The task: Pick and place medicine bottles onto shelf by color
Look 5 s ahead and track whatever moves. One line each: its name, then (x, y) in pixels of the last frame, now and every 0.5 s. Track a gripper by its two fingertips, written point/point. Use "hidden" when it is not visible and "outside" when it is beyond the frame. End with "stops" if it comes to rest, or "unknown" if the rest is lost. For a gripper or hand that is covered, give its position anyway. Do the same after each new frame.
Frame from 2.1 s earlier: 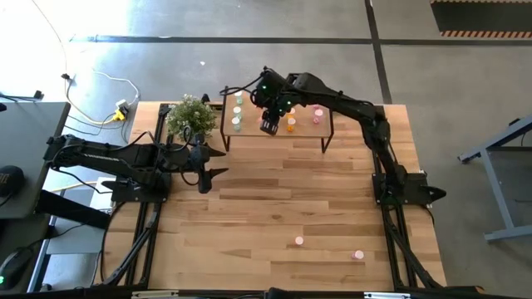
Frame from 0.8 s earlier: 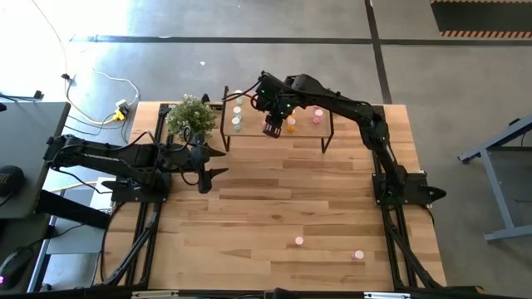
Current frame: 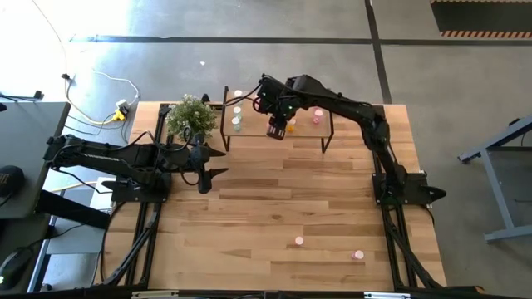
pink medicine bottle with white cap: (269, 126) hidden hidden (259, 165) stops
robot's left gripper: (226, 155)/(228, 168) (226, 155)/(229, 169) (240, 157)/(243, 171) (251, 162)/(253, 175) (254, 161)/(256, 174) (258, 161)/(260, 174) (261, 161)/(263, 173) (261, 164)/(262, 171) stops
robot's right gripper: (274, 125)/(276, 119) (270, 137)/(272, 131) (267, 158)/(267, 152) (263, 166)/(263, 160) (262, 169)/(262, 163) (262, 170)/(262, 164) (263, 171)/(263, 165) (263, 170)/(263, 164) (263, 171)/(263, 165) (263, 169)/(263, 161) (262, 168)/(263, 154)

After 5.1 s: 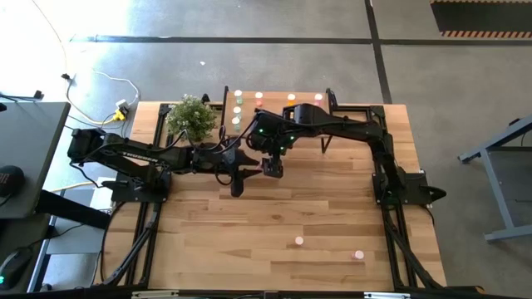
pink medicine bottle with white cap: (259, 166) (256, 161) (254, 156) (252, 149) (251, 142) (255, 141) (259, 135) (259, 125) stops
robot's left gripper: (262, 165)/(262, 171) (262, 161)/(263, 167) (257, 154)/(259, 160) (251, 151)/(254, 157) (253, 142)/(256, 147) (254, 140)/(258, 144) (257, 135)/(262, 139) (259, 125)/(265, 128) (257, 121)/(262, 123) stops
robot's right gripper: (263, 167)/(264, 154) (269, 157)/(271, 142) (281, 153)/(284, 138) (282, 158)/(286, 143) (292, 160)/(297, 146) (298, 161)/(303, 148) stops

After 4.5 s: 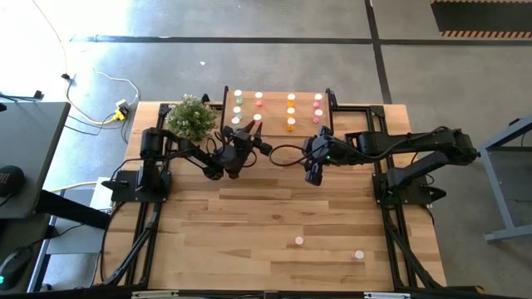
robot's left gripper: (256, 120)/(261, 122) (256, 120)/(261, 122) (254, 119)/(263, 124) (254, 118)/(265, 124) (255, 114)/(268, 119) (250, 109)/(264, 115) (239, 115)/(252, 123) (242, 143)/(249, 157) (242, 160)/(246, 174) (240, 157)/(242, 170) (240, 153)/(242, 166)
robot's right gripper: (299, 163)/(303, 149) (299, 163)/(303, 149) (299, 165)/(302, 151) (299, 165)/(302, 151) (299, 165)/(303, 151) (298, 164)/(302, 151) (289, 152)/(294, 138) (279, 118)/(285, 103) (273, 95)/(278, 81) (264, 116)/(266, 103) (259, 125)/(261, 113)

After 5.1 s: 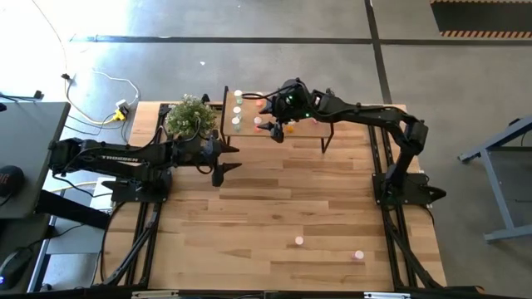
pink medicine bottle with white cap: (258, 124) (258, 123) (258, 123) (258, 123) (258, 116) (258, 113) stops
robot's right gripper: (258, 126)/(260, 113) (257, 126)/(259, 114) (256, 127)/(257, 117) (256, 125)/(257, 119) (255, 120)/(256, 114) (256, 109)/(258, 104) (256, 109)/(258, 103) (256, 113)/(257, 107) stops

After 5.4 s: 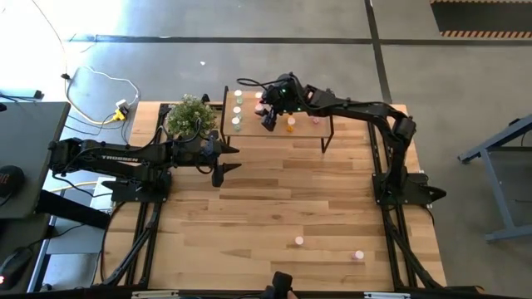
robot's left gripper: (240, 152)/(241, 164) (239, 152)/(241, 164) (239, 152)/(241, 164) (239, 155)/(240, 167) (240, 169)/(239, 183) (240, 184)/(238, 198) (241, 205)/(236, 219) (248, 220)/(242, 235) (267, 228)/(263, 243) (279, 226)/(276, 241) (288, 232)/(287, 247)
robot's right gripper: (256, 113)/(260, 104) (255, 111)/(259, 102) (256, 115)/(260, 106) (262, 144)/(264, 133) (278, 167)/(281, 156) (300, 191)/(305, 181) (313, 216)/(318, 208) (315, 231)/(321, 223) (313, 223)/(319, 214) stops

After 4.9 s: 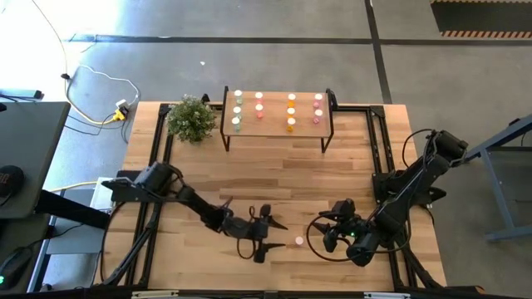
pink medicine bottle with white cap: (298, 242) (298, 242) (298, 242) (298, 241) (299, 239) (294, 226) (288, 213) (274, 181) (258, 144) (255, 133) (256, 127)
robot's left gripper: (287, 230)/(286, 245) (294, 236)/(294, 250) (301, 233)/(300, 247) (301, 233)/(301, 245) (302, 237)/(301, 243) (303, 237)/(303, 243) (293, 215)/(294, 221) (281, 175)/(282, 181) (259, 136)/(263, 141) (252, 120)/(257, 124) (258, 120)/(261, 124)
robot's right gripper: (313, 223)/(319, 214) (313, 223)/(319, 214) (313, 223)/(318, 215) (313, 223)/(318, 215) (313, 223)/(318, 215) (312, 224)/(318, 215) (312, 224)/(318, 215) (311, 223)/(317, 214) (307, 213)/(313, 204) (302, 199)/(309, 191) (302, 187)/(309, 179)

